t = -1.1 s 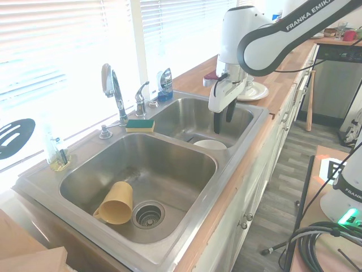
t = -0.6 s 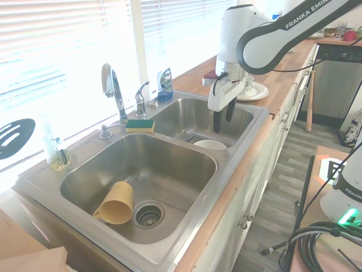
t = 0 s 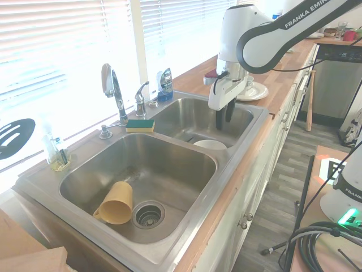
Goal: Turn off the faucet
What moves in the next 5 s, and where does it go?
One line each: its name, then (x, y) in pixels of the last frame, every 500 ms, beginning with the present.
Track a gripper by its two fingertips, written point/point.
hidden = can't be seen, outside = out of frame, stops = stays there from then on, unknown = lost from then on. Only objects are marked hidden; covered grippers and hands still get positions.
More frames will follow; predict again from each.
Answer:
robot gripper: (219, 130)/(228, 122) (200, 117)/(206, 112) (181, 104)/(185, 101) (162, 91)/(164, 90) (146, 79)/(148, 78) (142, 85)/(144, 84) (142, 85)/(143, 84) (144, 88)/(146, 87) (154, 96)/(156, 95) (163, 103)/(165, 103) (181, 112)/(183, 111)

